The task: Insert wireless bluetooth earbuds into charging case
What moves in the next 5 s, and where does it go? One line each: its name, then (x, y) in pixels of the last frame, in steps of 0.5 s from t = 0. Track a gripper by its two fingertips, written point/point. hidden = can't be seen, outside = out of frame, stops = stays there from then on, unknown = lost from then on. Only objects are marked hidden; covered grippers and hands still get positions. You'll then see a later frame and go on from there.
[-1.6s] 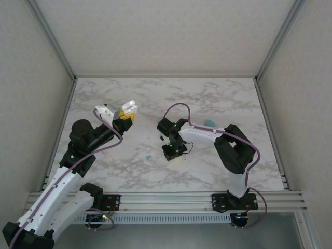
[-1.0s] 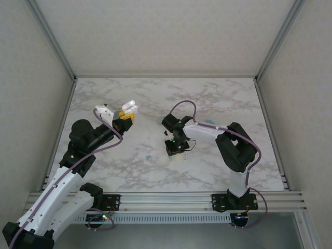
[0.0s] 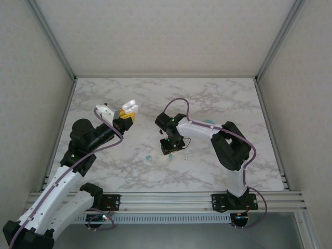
white charging case: (130, 107) (130, 107) (133, 106) (139, 101) (144, 100) (145, 101) (148, 104) (154, 106) (156, 108) (156, 109) (153, 110)
blue earbud: (171, 156) (172, 156) (174, 150) (179, 132) (182, 118) (177, 114) (174, 108) (165, 109) (163, 108) (172, 110) hidden
robot's left gripper: (130, 110)/(133, 112) (130, 110)/(133, 112) (131, 110)/(134, 112) (138, 101)/(141, 104) (145, 103)/(147, 105) (145, 104)/(148, 106) (148, 107)/(150, 110) (154, 110)/(156, 113) (156, 110)/(158, 113) (155, 111)/(157, 114) (152, 112)/(154, 115)
robot's right gripper: (166, 154)/(171, 152) (168, 157)/(171, 155) (168, 156)/(170, 155) (174, 131)/(176, 132) (179, 115)/(180, 116) (176, 112)/(177, 113) (173, 105)/(173, 107) (162, 107)/(163, 108) (162, 104)/(163, 105) (166, 105)/(168, 105) (186, 130)/(188, 131)

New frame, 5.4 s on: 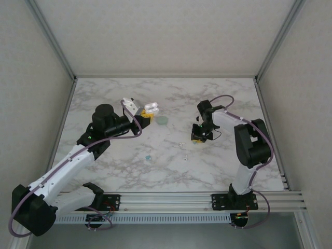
robot's left gripper: (151, 111)/(153, 114) (150, 111)/(152, 114) (148, 111)/(151, 114) (148, 111)/(150, 114) (148, 111)/(150, 114) (146, 111)/(149, 115) (146, 112)/(148, 116) (146, 112)/(148, 115) (148, 111)/(151, 114) (160, 113)/(162, 115) (162, 111)/(164, 114)
robot's right gripper: (192, 141)/(195, 142) (191, 138)/(198, 138) (177, 138)/(184, 138) (177, 145)/(184, 145) (178, 147)/(186, 146) (176, 147)/(182, 143) (177, 148)/(182, 144) (179, 147)/(182, 144) (176, 126)/(180, 124) (170, 103)/(175, 102) (165, 103)/(169, 101)

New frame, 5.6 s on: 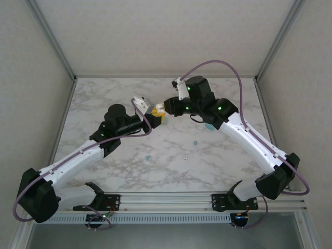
white charging case: (161, 108) (161, 107) (161, 107) (161, 106) (162, 106) (162, 105) (162, 105) (162, 104) (156, 106) (151, 107) (151, 108)
white earbud: hidden hidden (163, 105) (163, 105) (163, 104) (164, 104) (164, 104) (165, 105) (160, 106) (155, 107) (155, 108)
robot's left gripper: (163, 111)/(165, 114) (162, 110)/(164, 113) (162, 110)/(165, 112) (162, 109)/(164, 112) (163, 108)/(165, 111) (163, 108)/(165, 111) (164, 108)/(166, 111) (163, 108)/(165, 111) (153, 109)/(156, 112) (150, 110)/(152, 113) (149, 110)/(152, 113)
robot's right gripper: (164, 105)/(168, 103) (162, 105)/(166, 103) (163, 104)/(167, 102) (163, 104)/(167, 102) (163, 104)/(167, 102) (161, 107)/(168, 103) (160, 107)/(169, 103) (165, 106)/(175, 103) (191, 128)/(200, 128) (180, 158)/(190, 159) (176, 163)/(185, 163)

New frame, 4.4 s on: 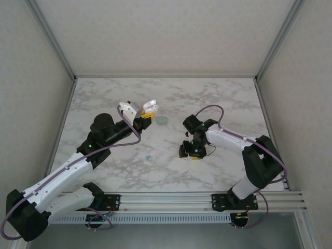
white earbud: (186, 158) hidden hidden (182, 150) (182, 150) hidden hidden hidden hidden hidden hidden
robot's right gripper: (181, 158)/(191, 159) (177, 162)/(186, 163) (170, 156)/(179, 157) (172, 148)/(181, 146) (171, 148)/(179, 146) (176, 156)/(184, 154) (178, 154)/(185, 151) (178, 154)/(184, 150) (178, 154)/(181, 152) (173, 154)/(177, 153) (177, 151)/(183, 150)

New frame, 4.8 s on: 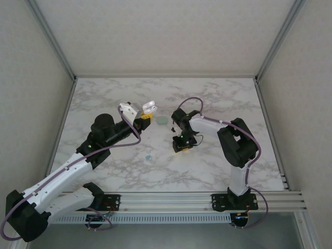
white charging case: (150, 108) (150, 108) (151, 108) (151, 108) (151, 108) (151, 108) (153, 109) (158, 109) (158, 108) (157, 108) hidden
white earbud: (154, 108) (154, 108) (155, 108) (155, 108) (155, 108) (155, 109) (157, 109) (161, 109) hidden hidden hidden
robot's left gripper: (149, 110)/(152, 113) (149, 110)/(152, 113) (149, 110)/(152, 113) (150, 111)/(152, 114) (150, 111)/(152, 114) (150, 111)/(152, 114) (151, 111)/(153, 114) (158, 111)/(160, 113) stops
robot's right gripper: (177, 152)/(182, 150) (179, 148)/(184, 146) (183, 147)/(187, 146) (184, 147)/(190, 146) (182, 149)/(189, 148) (182, 150)/(188, 150) (183, 144)/(187, 144) (174, 102)/(178, 102) (155, 105)/(159, 104) (153, 104)/(157, 103) (153, 106)/(158, 105)

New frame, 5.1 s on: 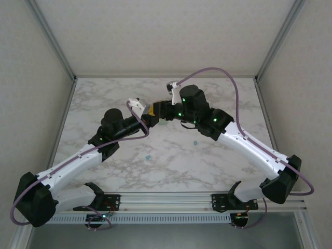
white charging case: hidden hidden (160, 110) (160, 112) (161, 120) hidden hidden hidden hidden (150, 130) (150, 130)
blue charging case: hidden hidden (210, 125) (210, 125) (210, 125) (210, 125) (210, 125) (210, 125) (210, 125) (208, 124) (200, 119)
robot's left gripper: (159, 108)/(161, 111) (159, 109)/(161, 113) (159, 112)/(161, 115) (159, 113)/(161, 116) (159, 117)/(162, 120) (160, 130)/(162, 131) (155, 132)/(159, 132) (148, 131)/(155, 131) (144, 123)/(153, 124) (141, 113)/(150, 115) (159, 102)/(167, 105)
robot's right gripper: (152, 107)/(158, 105) (157, 98)/(165, 96) (159, 97)/(168, 96) (161, 104)/(170, 103) (186, 108)/(196, 109) (204, 120)/(214, 123) (206, 122)/(216, 122) (204, 122)/(214, 120) (205, 127)/(213, 125) (200, 121)/(207, 119) (181, 118)/(187, 112)

